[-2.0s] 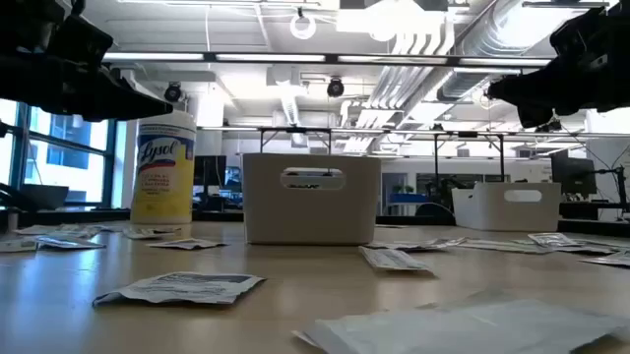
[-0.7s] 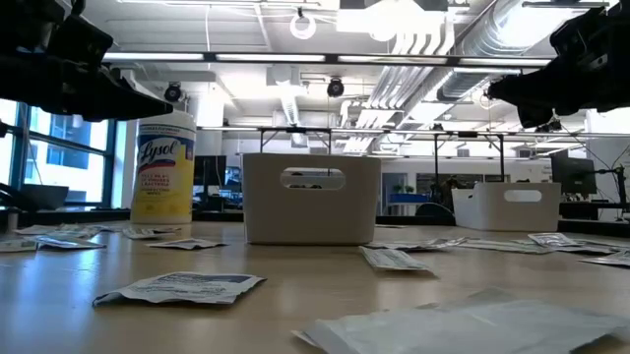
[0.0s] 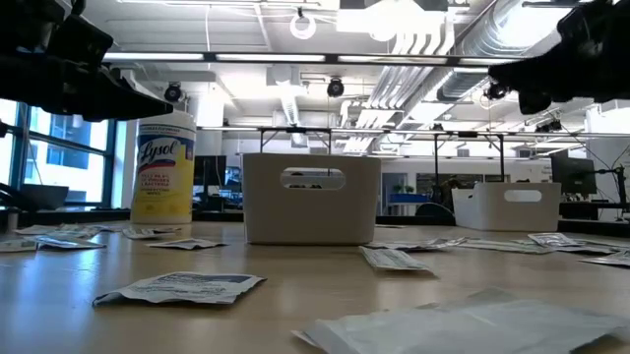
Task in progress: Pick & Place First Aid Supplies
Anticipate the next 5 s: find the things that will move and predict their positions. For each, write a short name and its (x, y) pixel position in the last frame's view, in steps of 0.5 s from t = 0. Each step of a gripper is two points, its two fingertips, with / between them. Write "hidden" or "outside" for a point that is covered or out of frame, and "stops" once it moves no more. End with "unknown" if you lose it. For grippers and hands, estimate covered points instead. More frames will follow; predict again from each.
small silver-white sachet: (556, 240) (556, 240) (556, 240) (556, 240) (556, 240) (556, 240) (555, 241) (554, 242) (560, 238) (589, 239) (617, 247)
robot's right gripper: (488, 71)/(488, 71) (489, 40)/(489, 40) (468, 63)/(468, 63) (451, 115)/(451, 115) (516, 177)/(515, 179) (546, 220)/(551, 221) (546, 238)/(550, 239) (551, 238)/(553, 239) (555, 233)/(555, 234) (610, 229)/(610, 229) (624, 236)/(627, 235)

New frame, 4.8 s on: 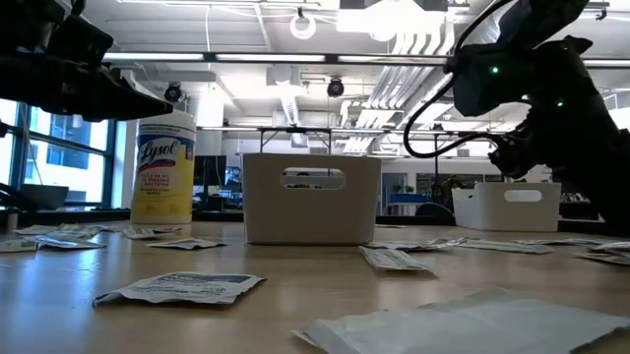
small silver-white sachet: (618, 247) (614, 247) (611, 248) (606, 248) (604, 248) (604, 248) (604, 248) (604, 248) (604, 248) (601, 247) (594, 247)
robot's right gripper: (627, 236)/(628, 235) outside outside (624, 245)/outside outside (600, 200)/(616, 204) (627, 236)/outside (627, 247)/outside (620, 249)/outside (620, 249)/outside (603, 242)/(624, 249)

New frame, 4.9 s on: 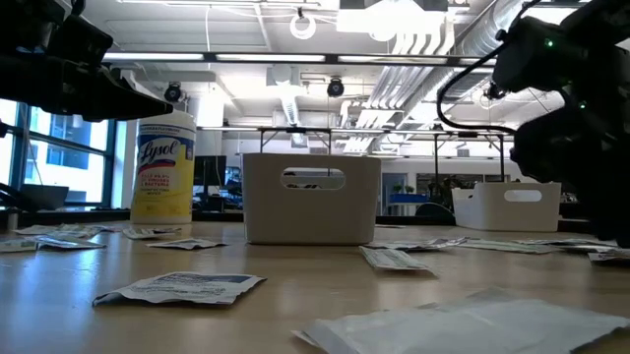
small silver-white sachet: (594, 247) (594, 246) (594, 245) (594, 244) (598, 246) (598, 246) (598, 245) (598, 244) (586, 234) (531, 188) (486, 161)
robot's right gripper: (604, 242)/(625, 249) (587, 248)/(604, 255) (597, 258)/(608, 262) (606, 259)/(606, 260) (585, 191)/(585, 191) (609, 221)/(611, 221) (585, 242)/(590, 241) (590, 246)/(591, 245) (589, 245)/(589, 245) (516, 171)/(516, 171) (499, 146)/(499, 146)

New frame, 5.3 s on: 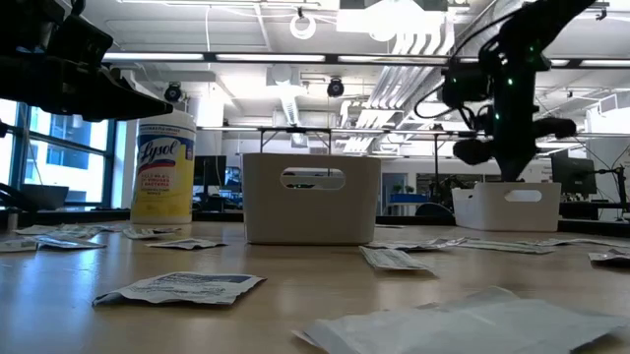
small flat white sachet: (544, 242) (544, 242) (544, 242) (544, 242) (544, 242) (544, 243) (550, 241) (544, 229) (495, 161) hidden hidden
robot's right gripper: (512, 182)/(512, 182) (509, 191)/(516, 188) (487, 159)/(493, 159) (541, 216)/(556, 217) (543, 233)/(558, 234) (557, 249)/(568, 250) (569, 251)/(572, 251) (552, 222)/(552, 222) (503, 141)/(503, 141) (510, 167)/(510, 167) (510, 187)/(518, 185)

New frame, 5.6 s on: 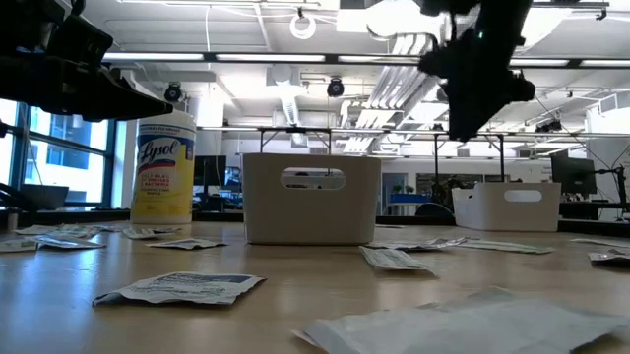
printed white first aid packet: (615, 257) (615, 257) (615, 257) (615, 257) (609, 256) (580, 228) (532, 167) (507, 150) (513, 188) hidden hidden
robot's right gripper: (453, 140)/(461, 142) (555, 169)/(560, 168) outside outside outside (583, 214)/(583, 214) (547, 135)/(547, 135) (494, 132)/(494, 132) (510, 185)/(510, 185) (512, 172)/(519, 166) (507, 144)/(511, 140)

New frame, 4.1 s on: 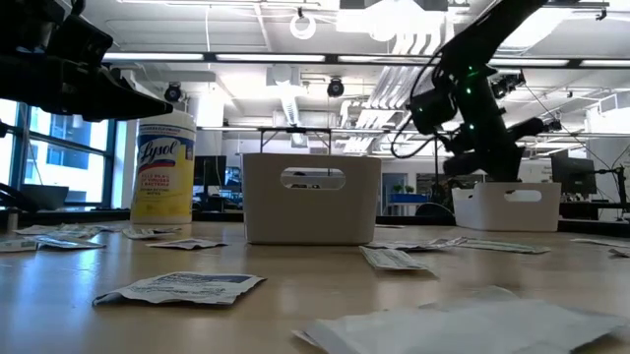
robot's right gripper: (515, 189)/(517, 188) (508, 163)/(515, 158) (524, 138)/(528, 134) outside outside outside outside outside outside outside outside

